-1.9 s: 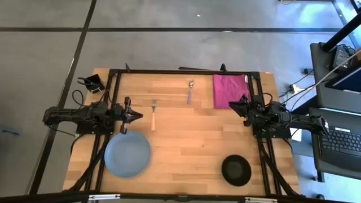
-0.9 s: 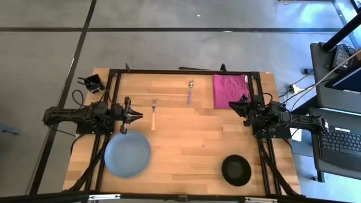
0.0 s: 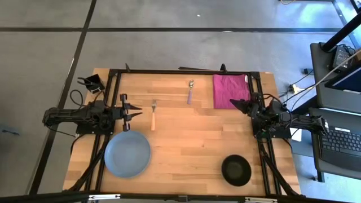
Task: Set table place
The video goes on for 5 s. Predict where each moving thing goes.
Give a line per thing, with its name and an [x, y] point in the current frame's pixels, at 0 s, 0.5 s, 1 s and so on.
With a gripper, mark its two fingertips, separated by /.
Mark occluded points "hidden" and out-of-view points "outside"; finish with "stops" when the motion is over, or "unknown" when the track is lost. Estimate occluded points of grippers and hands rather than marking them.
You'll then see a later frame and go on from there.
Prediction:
blue plate: [127, 154] [127, 154] [127, 154] [127, 154] [127, 154] [127, 154] [128, 154] [131, 154] [149, 149] [174, 135] [179, 133]
robot's left gripper: [143, 110]/[143, 113] [132, 114]/[130, 117] [130, 101]/[128, 103] [129, 114]/[129, 116] [129, 128]/[129, 130] [130, 129]/[129, 133] [132, 128]/[132, 132] [135, 131]/[135, 132] [144, 128]/[144, 128] [171, 111]/[171, 111] [175, 116]/[175, 116]
robot's right gripper: [231, 100]/[230, 100] [237, 91]/[236, 91] stops

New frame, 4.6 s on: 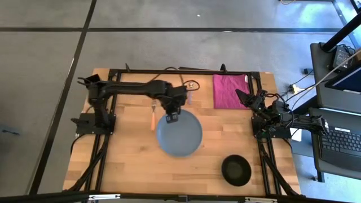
robot's left gripper: [174, 112]/[174, 112] [174, 116]/[175, 117] [174, 113]/[175, 117] [181, 106]/[182, 109] [183, 103]/[183, 106] [171, 105]/[172, 108] [172, 105]/[172, 107] [172, 104]/[172, 105] [173, 101]/[173, 102] [179, 100]/[179, 101] [189, 98]/[189, 99]
robot's right gripper: [237, 90]/[236, 90] [236, 91]/[235, 91] [236, 91]/[235, 91] [239, 99]/[238, 99] [306, 86]/[301, 83] [241, 103]/[240, 101] [227, 114]/[228, 113] [238, 134]/[240, 133] [243, 137]/[245, 135] [239, 137]/[241, 135] [232, 132]/[233, 130]

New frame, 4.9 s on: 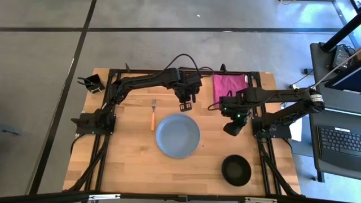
black bowl: [236, 170] [236, 170] [236, 170] [236, 170] [236, 170] [236, 170] [236, 170] [237, 172] [221, 149] [200, 130] [185, 129]
robot's left gripper: [187, 98]/[187, 99] [194, 96]/[195, 97] [196, 95]/[196, 96] [201, 95]/[202, 96] [204, 103]/[204, 104] [204, 108]/[204, 109] [202, 108]/[202, 109] [199, 108]/[200, 109] [177, 99]/[177, 101] [165, 86]/[165, 87] [153, 70]/[153, 71]
robot's right gripper: [233, 135]/[234, 133] [228, 132]/[232, 127] [238, 144]/[241, 137] [239, 158]/[242, 150] [243, 160]/[247, 152] [242, 161]/[245, 154] [239, 161]/[243, 153] [241, 161]/[242, 160] [234, 144]/[234, 144] [208, 120]/[208, 120] [190, 127]/[190, 127]

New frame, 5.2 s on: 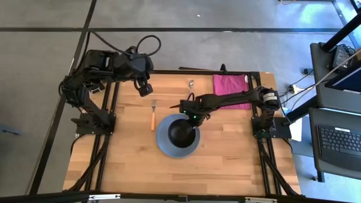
black bowl: [182, 133] [182, 131] [183, 133] [182, 135] [180, 136] [176, 136] [176, 135] stops
robot's left gripper: [152, 70]/[153, 71] [151, 65]/[152, 67] [151, 65]/[151, 66] [151, 65]/[151, 66] [151, 65]/[151, 66] [151, 65]/[151, 66] [151, 65]/[152, 66] [154, 79]/[155, 80] [142, 104]/[145, 105] [146, 116]/[151, 116] [150, 116]/[154, 116]
robot's right gripper: [190, 130]/[190, 130] [186, 127]/[186, 126] [188, 125]/[188, 125] [189, 128]/[189, 128] [186, 129]/[188, 127] [175, 125]/[176, 123] [181, 122]/[183, 119] [196, 111]/[197, 108] [208, 95]/[209, 91] [209, 89]/[210, 85] [209, 84]/[210, 81]

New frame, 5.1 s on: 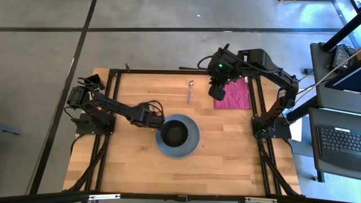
fork with orange handle: [153, 115] [153, 115] [153, 115] [152, 115] [152, 117] [148, 127] [145, 136] [144, 137] [133, 130] stops
robot's left gripper: [149, 116]/[153, 115] [150, 116]/[155, 116] [152, 115]/[156, 115] [152, 113]/[153, 113] [153, 116]/[154, 116] [149, 126]/[150, 126] [146, 135]/[147, 135] [142, 133]/[147, 133] [137, 114]/[142, 114] [132, 124]/[137, 123] [128, 127]/[128, 127]
robot's right gripper: [209, 84]/[210, 81] [209, 84]/[210, 80] [207, 83]/[209, 80] [206, 83]/[208, 79] [206, 82]/[207, 79] [206, 82]/[207, 79] [206, 82]/[207, 79] [205, 82]/[206, 78] [203, 80]/[205, 78] [206, 92]/[208, 89] [205, 92]/[207, 90]

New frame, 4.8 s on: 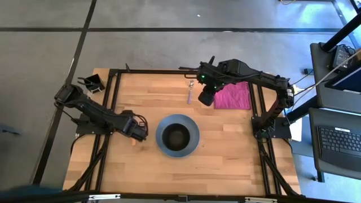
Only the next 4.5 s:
fork with orange handle: [133, 130] [133, 130] [133, 130] hidden [149, 129] stops
robot's left gripper: [130, 126]/[131, 126] [129, 127]/[129, 127] [130, 127]/[130, 127] [142, 128]/[142, 128] [140, 128]/[140, 128] [137, 109]/[138, 109] [126, 95]/[132, 97] [120, 87]/[125, 90] stops
robot's right gripper: [205, 92]/[207, 90] [205, 92]/[207, 89] [203, 91]/[205, 89] [203, 91]/[204, 89] [201, 90]/[203, 87] [193, 83]/[196, 80] [187, 90]/[193, 88] [184, 94]/[190, 93] [187, 90]/[193, 90] [186, 93]/[192, 93]

